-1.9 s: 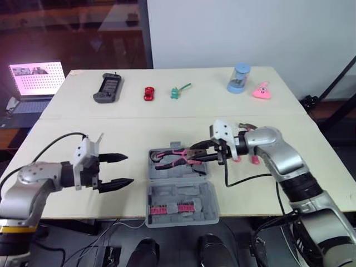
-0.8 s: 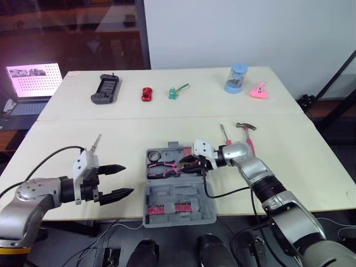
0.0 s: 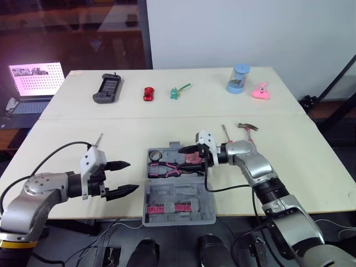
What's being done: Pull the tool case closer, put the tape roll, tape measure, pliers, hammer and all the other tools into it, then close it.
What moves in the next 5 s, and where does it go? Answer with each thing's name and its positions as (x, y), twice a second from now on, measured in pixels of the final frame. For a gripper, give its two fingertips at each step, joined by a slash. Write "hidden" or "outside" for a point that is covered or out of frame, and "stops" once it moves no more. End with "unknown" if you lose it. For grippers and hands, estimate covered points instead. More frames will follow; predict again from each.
grey tool case: (180, 186) (180, 186) (180, 186) (180, 186) (180, 186) (179, 185) (178, 176) (178, 169) stops
pink and black pliers: (174, 170) (174, 170) (174, 170) (174, 170) (175, 170) (176, 168) (175, 162) (173, 156) stops
black tape roll: (155, 156) (155, 156) (155, 156) (155, 156) (157, 155) (159, 153) (158, 146) (155, 144) (158, 143) stops
pink tape measure: (192, 156) (192, 156) (192, 156) (192, 156) (194, 156) (196, 155) (195, 150) (190, 143) (193, 143) stops
left gripper: (131, 165)/(140, 186) (128, 167)/(137, 188) (126, 169)/(135, 190) (130, 174)/(133, 183) (142, 178)/(142, 180) (153, 177)/(153, 179) (152, 168)/(151, 170) (152, 166)/(151, 167) (153, 164)/(152, 166) (150, 164)/(149, 166) (134, 163)/(134, 164)
right gripper: (178, 151)/(179, 167) (175, 156)/(177, 167) (172, 161)/(175, 166) (199, 161)/(200, 163) (211, 171)/(212, 172) (204, 178)/(205, 179) (202, 172)/(203, 174) (199, 162)/(200, 163) (201, 163)/(202, 165) (203, 164)/(204, 166) (216, 167)/(216, 169)

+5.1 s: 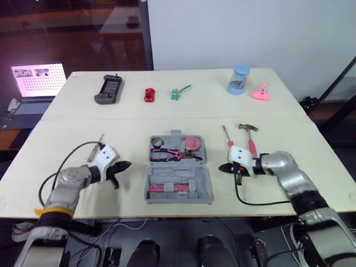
clear tester screwdriver: (96, 148) (96, 148) (96, 148) (96, 148) (96, 148) (96, 148) (99, 150) (104, 154) (109, 157) (114, 162) (118, 167)
left gripper: (131, 162)/(131, 164) (86, 171)/(98, 179) (77, 167)/(93, 174) (69, 163)/(88, 170) (52, 170)/(75, 174) (64, 157)/(86, 159) (85, 146)/(101, 148) (97, 150)/(107, 152) (109, 153)/(113, 155) (116, 159)/(120, 160) (120, 166)/(128, 167)
right gripper: (218, 167)/(219, 169) (258, 160)/(249, 173) (247, 152)/(239, 169) (236, 145)/(228, 166) (206, 135)/(203, 160) (185, 131)/(183, 158) (186, 130)/(182, 156) (192, 129)/(186, 154) (198, 127)/(189, 151) (199, 129)/(190, 153) (197, 133)/(189, 156)

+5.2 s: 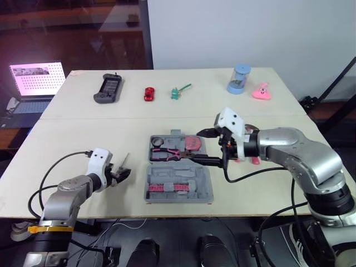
clear tester screwdriver: (120, 169) (134, 163) (148, 157) (161, 154) (169, 160) (171, 165) (171, 167) (174, 167) stops
left gripper: (122, 169)/(131, 170) (135, 163)/(141, 165) (148, 156)/(151, 159) (160, 153)/(160, 157) (168, 163)/(167, 166) (170, 164)/(168, 167) (171, 167)/(169, 169) (174, 168)/(173, 171) (176, 163)/(176, 170) (176, 155)/(177, 165) (179, 161)/(178, 163)
right gripper: (196, 134)/(189, 158) (202, 141)/(194, 165) (207, 148)/(198, 173) (213, 154)/(203, 179) (216, 157)/(206, 181) (215, 157)/(204, 182) (214, 158)/(204, 182) (213, 159)/(203, 184) (212, 160)/(202, 184) (209, 160)/(200, 183) (208, 159)/(199, 181)

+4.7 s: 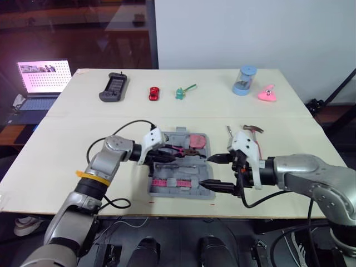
left gripper: (176, 157)/(175, 160) (181, 164)/(180, 166) (177, 161)/(177, 163) (124, 150)/(131, 159) (87, 154)/(101, 168) (92, 152)/(104, 165) (129, 148)/(134, 160) (162, 147)/(162, 158) (178, 160)/(177, 162) (178, 162)/(178, 165) (173, 160)/(173, 166)
right gripper: (206, 159)/(198, 182) (209, 159)/(200, 180) (215, 153)/(206, 177) (247, 159)/(235, 180) (282, 168)/(268, 187) (282, 171)/(268, 190) (252, 168)/(237, 189) (225, 166)/(210, 187) (213, 164)/(199, 184) (213, 163)/(200, 183) (222, 163)/(208, 182)

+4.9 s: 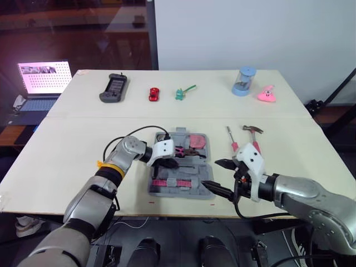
pink-handled hammer: (254, 145) (254, 145) (254, 145) (253, 144) (251, 143) (250, 143) (248, 142) (252, 146) (257, 170) (258, 179) (259, 181)
left gripper: (179, 164)/(178, 167) (148, 146)/(153, 161) (109, 156)/(118, 172) (118, 147)/(127, 164) (143, 138)/(151, 159) (143, 139)/(153, 159) (142, 140)/(156, 160) (150, 138)/(162, 158) (161, 145)/(169, 169) (164, 148)/(171, 173) (164, 149)/(171, 174)
right gripper: (214, 162)/(201, 182) (253, 167)/(237, 181) (301, 186)/(281, 195) (287, 173)/(274, 179) (248, 152)/(249, 155) (245, 145)/(247, 148) (243, 137)/(245, 141) (246, 141)/(248, 145) (251, 165)/(252, 168) (247, 170)/(250, 175) (245, 169)/(249, 175)

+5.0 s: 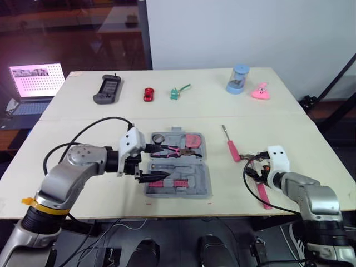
pink-handled hammer: (259, 181) (263, 186) (258, 195) (237, 187) (233, 184) (232, 184) (231, 184) (230, 184) (228, 180) (227, 173) (225, 167)
left gripper: (164, 149)/(171, 174) (164, 149)/(170, 174) (157, 155)/(164, 179) (154, 155)/(160, 178) (151, 151)/(158, 174) (148, 149)/(157, 171) (145, 152)/(156, 173) (142, 155)/(155, 176) (143, 155)/(155, 177) (146, 155)/(156, 178) (149, 154)/(157, 178)
right gripper: (245, 169)/(249, 175) (253, 172)/(253, 179) (245, 181)/(247, 189) (226, 175)/(227, 182) (228, 162)/(221, 171) (233, 148)/(219, 161) (227, 150)/(221, 164) (221, 153)/(223, 168) (220, 158)/(225, 171) (222, 165)/(227, 173) (225, 172)/(229, 174)

